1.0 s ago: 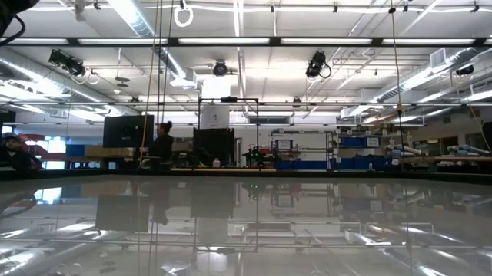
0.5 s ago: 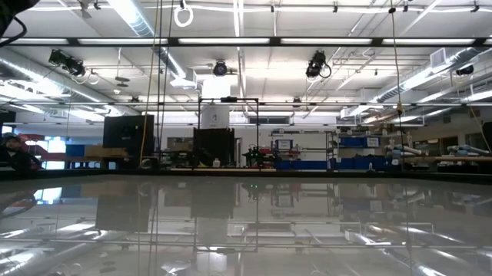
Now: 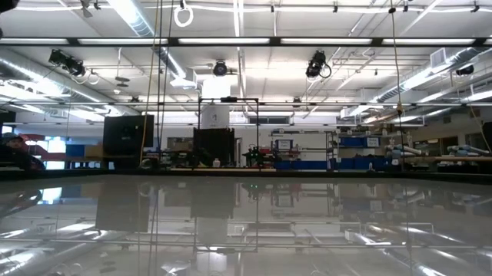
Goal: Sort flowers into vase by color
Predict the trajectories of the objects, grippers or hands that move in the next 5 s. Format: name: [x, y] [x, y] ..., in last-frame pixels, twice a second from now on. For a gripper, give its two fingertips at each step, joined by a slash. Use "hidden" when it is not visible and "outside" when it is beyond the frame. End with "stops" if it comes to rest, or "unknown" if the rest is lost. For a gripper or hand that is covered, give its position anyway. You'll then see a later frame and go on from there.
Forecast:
robot's left gripper: outside outside outside outside outside [146, 6]/[146, 5] [152, 28]/[152, 28] [155, 49]/[155, 49] [159, 67]/[159, 67] [163, 54]/[163, 54] [147, 53]/[147, 53]
robot's right gripper: outside outside outside outside outside outside [395, 29]/[394, 30] [385, 65]/[384, 66] [379, 75]/[379, 77] [378, 70]/[378, 72] [382, 67]/[381, 69]

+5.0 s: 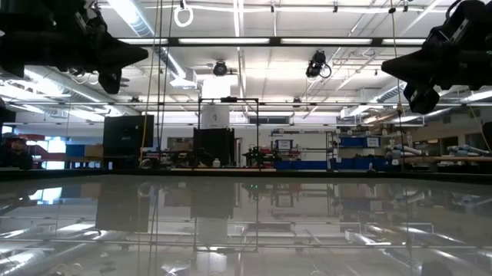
robot's left gripper: [147, 53]/[147, 53] [148, 50]/[148, 50] [136, 48]/[136, 48] [132, 62]/[132, 62] [134, 70]/[134, 70] [133, 69]/[133, 69] [132, 78]/[132, 78] stops
robot's right gripper: [382, 67]/[381, 69] [383, 68]/[383, 68] [387, 70]/[386, 70] [384, 72]/[384, 72] [383, 75]/[382, 75] [383, 78]/[383, 78] stops

